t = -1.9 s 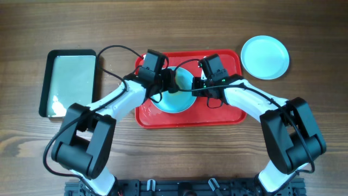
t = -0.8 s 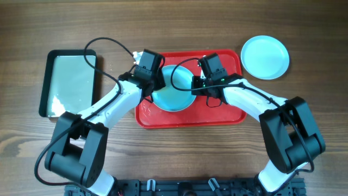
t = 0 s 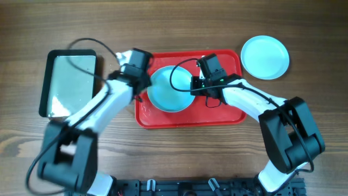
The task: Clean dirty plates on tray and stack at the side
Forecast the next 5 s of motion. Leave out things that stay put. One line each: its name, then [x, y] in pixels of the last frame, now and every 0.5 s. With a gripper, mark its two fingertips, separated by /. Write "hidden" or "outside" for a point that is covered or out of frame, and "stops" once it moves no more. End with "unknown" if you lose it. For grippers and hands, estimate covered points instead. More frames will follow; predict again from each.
light blue plate: [171, 89] [170, 77] [171, 66] [169, 65] [172, 74] [184, 35] [245, 39] [257, 50] [264, 57] stops
green and yellow sponge: hidden [79, 85] [70, 88] [67, 89] [65, 88] stops
robot's left gripper: [137, 79]/[137, 79] [74, 79]/[74, 79] [61, 88]/[62, 88] [60, 87]/[68, 69] [41, 74]/[53, 50] stops
robot's right gripper: [195, 86]/[195, 86] [193, 67]/[193, 67] [182, 48]/[182, 47] [175, 48]/[175, 48] [175, 35]/[175, 35] [187, 40]/[187, 40] [288, 48]/[288, 48] [291, 57]/[299, 65] [279, 59]/[301, 75] [267, 88]/[288, 103] [268, 86]/[290, 102]

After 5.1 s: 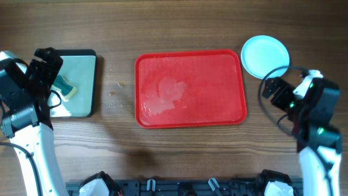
robot's left gripper: [41, 75]/[53, 50] [41, 75]/[53, 50] [41, 75]/[53, 50] [41, 75]/[53, 50] [41, 75]/[53, 50] [41, 75]/[53, 50] [83, 98]/[106, 84] [99, 111]/[123, 105] [99, 104]/[125, 104] [96, 104]/[122, 103] [93, 104]/[120, 102]
robot's right gripper: [267, 80]/[289, 93] [249, 96]/[272, 98] [244, 101]/[272, 99] [247, 101]/[277, 98] stops

